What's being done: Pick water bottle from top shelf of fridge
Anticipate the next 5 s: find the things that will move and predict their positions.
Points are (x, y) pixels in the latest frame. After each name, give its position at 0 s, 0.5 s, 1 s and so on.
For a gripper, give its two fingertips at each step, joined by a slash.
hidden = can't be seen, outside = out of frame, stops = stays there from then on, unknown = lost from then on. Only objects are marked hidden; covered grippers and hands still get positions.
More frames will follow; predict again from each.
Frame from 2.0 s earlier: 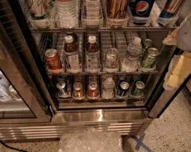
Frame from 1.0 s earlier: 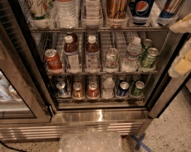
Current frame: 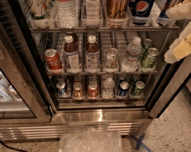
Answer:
robot gripper with yellow fingers: (167, 59)/(167, 13) (157, 58)/(157, 10) (135, 54)/(134, 1) (118, 51)/(121, 0) (102, 47)/(108, 0) (80, 62)/(96, 3) (58, 77)/(85, 7) (47, 87)/(78, 31) (46, 91)/(76, 42) (45, 83)/(82, 46) (46, 70)/(90, 44)

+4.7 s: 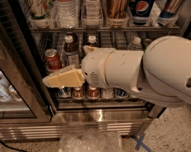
robot gripper with yellow fingers: (44, 81)/(84, 47) (46, 65)/(93, 42) (43, 53)/(95, 34) (37, 45)/(93, 26) (31, 36)/(88, 18) (25, 25)/(83, 10) (20, 12)/(80, 2) (21, 5)/(83, 2) (25, 5)/(87, 7) (24, 4)/(87, 6) (25, 4)/(84, 7)

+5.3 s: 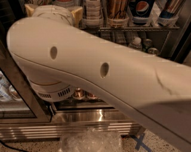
robot gripper with yellow fingers: (26, 5)/(81, 8) (41, 9)/(76, 10) (51, 10)/(75, 11) (53, 8)/(76, 7) (55, 5)/(78, 4) (55, 3)/(77, 2) (56, 2)/(77, 1) (55, 2)/(76, 1) (54, 1)/(75, 0) (51, 0)/(73, 0) (47, 0)/(71, 0)

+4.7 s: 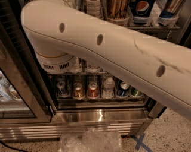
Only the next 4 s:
clear water bottle: hidden hidden hidden hidden (69, 14) (70, 17) (69, 24) (67, 33) (64, 43)
robot gripper with yellow fingers: (51, 0)/(73, 0) (45, 0)/(70, 0) (43, 0)/(68, 0) (44, 0)/(69, 0) (56, 22)/(80, 22) (57, 25)/(81, 25) (56, 34)/(81, 34) (54, 44)/(80, 45) (50, 53)/(76, 54)

